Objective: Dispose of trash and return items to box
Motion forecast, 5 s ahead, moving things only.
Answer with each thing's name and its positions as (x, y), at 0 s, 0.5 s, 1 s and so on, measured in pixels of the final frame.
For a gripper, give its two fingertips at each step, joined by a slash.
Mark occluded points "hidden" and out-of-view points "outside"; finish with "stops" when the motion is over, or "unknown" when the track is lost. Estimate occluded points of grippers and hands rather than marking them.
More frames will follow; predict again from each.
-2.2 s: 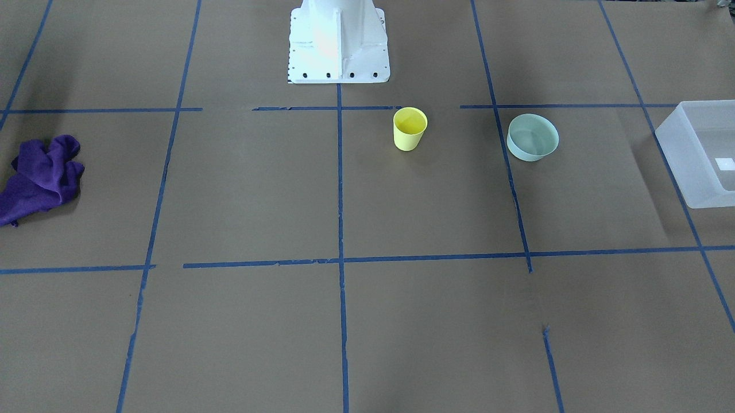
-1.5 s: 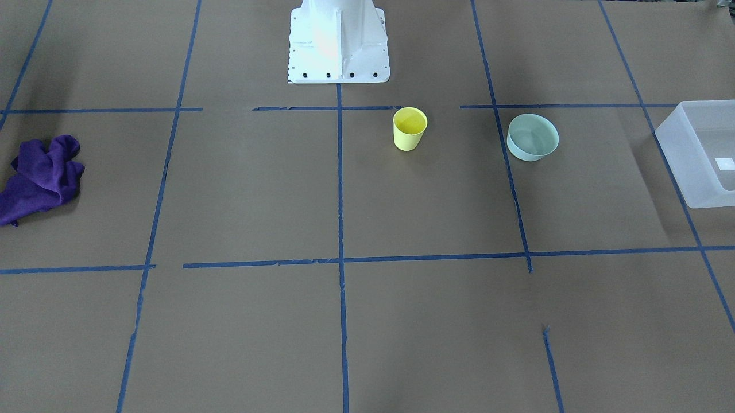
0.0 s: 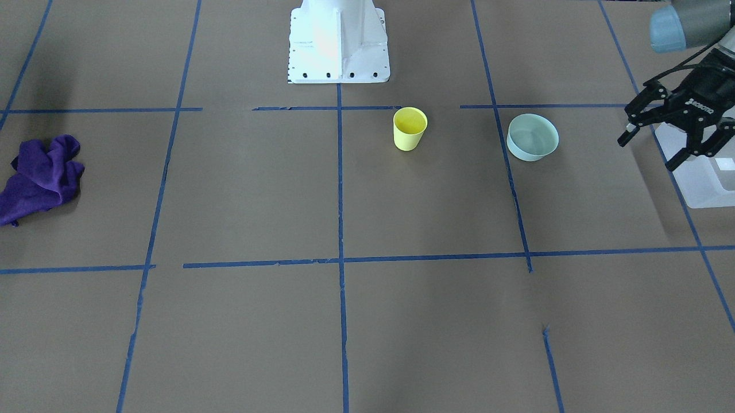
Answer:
yellow cup: (410, 128) (410, 128) (410, 128) (410, 128) (415, 128) (427, 127) (439, 126) (535, 132) (632, 133) (711, 131) (724, 125)
robot's left gripper: (664, 169)/(619, 147) (546, 142)/(508, 124) (464, 121)/(427, 118) (432, 117)/(401, 119) (433, 126)/(404, 130) (420, 134)/(412, 135) (438, 128)/(436, 128) (552, 140)/(550, 139) (692, 147)/(690, 146) outside outside

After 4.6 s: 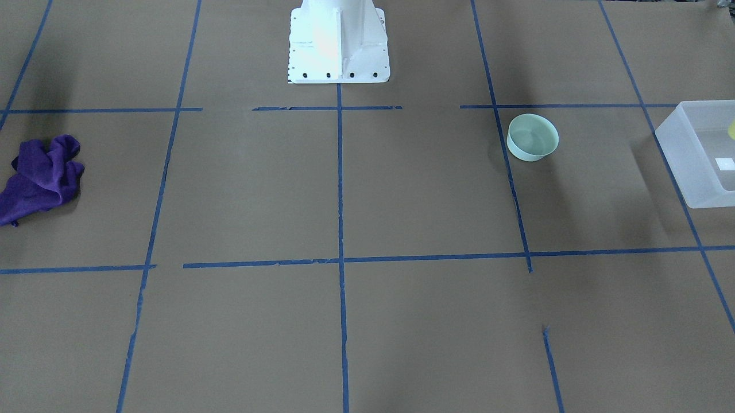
yellow cup: (733, 131) (720, 123) (707, 115) (698, 116) (691, 123) stops
robot's left gripper: outside outside (726, 121)/(725, 120) (713, 121)/(711, 119) (717, 125)/(707, 118) (725, 131)/(706, 117) outside/(709, 118) outside/(720, 124) outside/(727, 124) outside outside
robot's right gripper: outside outside outside outside outside outside outside outside (52, 164)/(6, 170) (78, 180)/(40, 186) (72, 184)/(64, 186)

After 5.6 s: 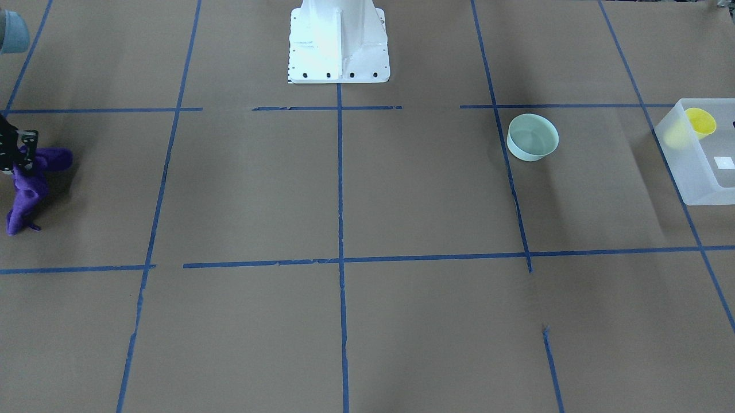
pale green bowl: (533, 138) (533, 138) (533, 138) (533, 138) (533, 138) (533, 138) (531, 137) (528, 136) (525, 136) (581, 134) (649, 133)
robot's left gripper: outside outside outside outside/(730, 129) (727, 143)/(684, 131) (680, 158)/(638, 146) (629, 163)/(589, 152) (571, 150)/(540, 140) (551, 149)/(537, 145) (556, 142)/(555, 142) (639, 136)/(638, 135)
robot's right gripper: (34, 179)/(29, 181) outside outside outside outside outside outside stops

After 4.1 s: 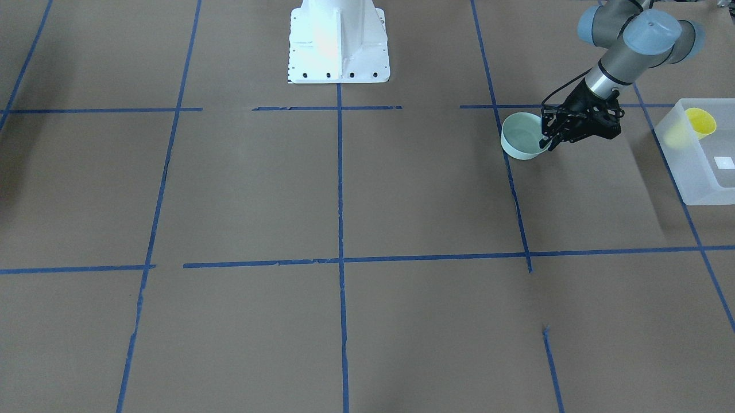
pale green bowl: (525, 135) (593, 134) (662, 133) (730, 132) (732, 136) (732, 139) (722, 141) (714, 159) (711, 168) stops
robot's left gripper: (548, 149)/(539, 146) (565, 140)/(564, 139) (662, 136)/(661, 135) outside outside outside outside outside outside outside outside

